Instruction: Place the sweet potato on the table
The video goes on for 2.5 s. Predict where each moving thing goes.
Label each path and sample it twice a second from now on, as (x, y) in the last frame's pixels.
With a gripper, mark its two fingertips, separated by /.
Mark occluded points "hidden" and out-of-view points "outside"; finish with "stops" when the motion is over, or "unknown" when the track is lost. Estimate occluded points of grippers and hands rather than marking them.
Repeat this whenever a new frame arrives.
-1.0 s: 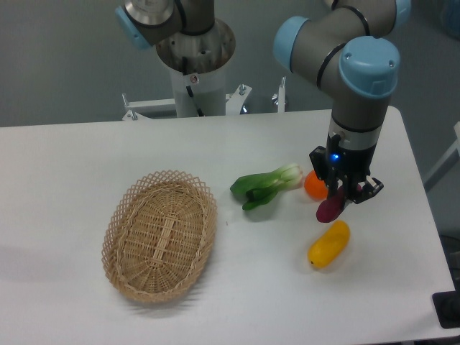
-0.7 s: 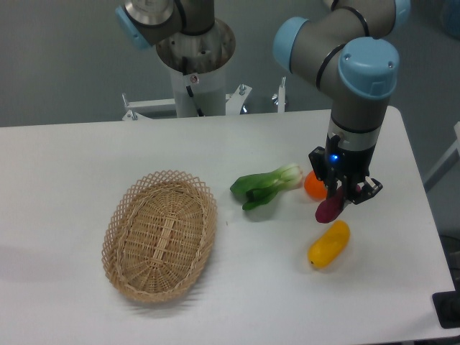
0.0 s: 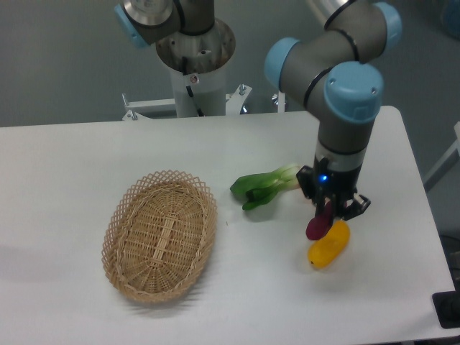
purple sweet potato: (322, 220) (298, 263) (258, 283) (249, 284) (241, 285) (239, 285)
gripper: (329, 219)/(322, 215) (305, 262)/(297, 259) (265, 282)/(257, 279) (245, 285)/(236, 281) (267, 290)/(230, 275) (312, 280)/(267, 269)

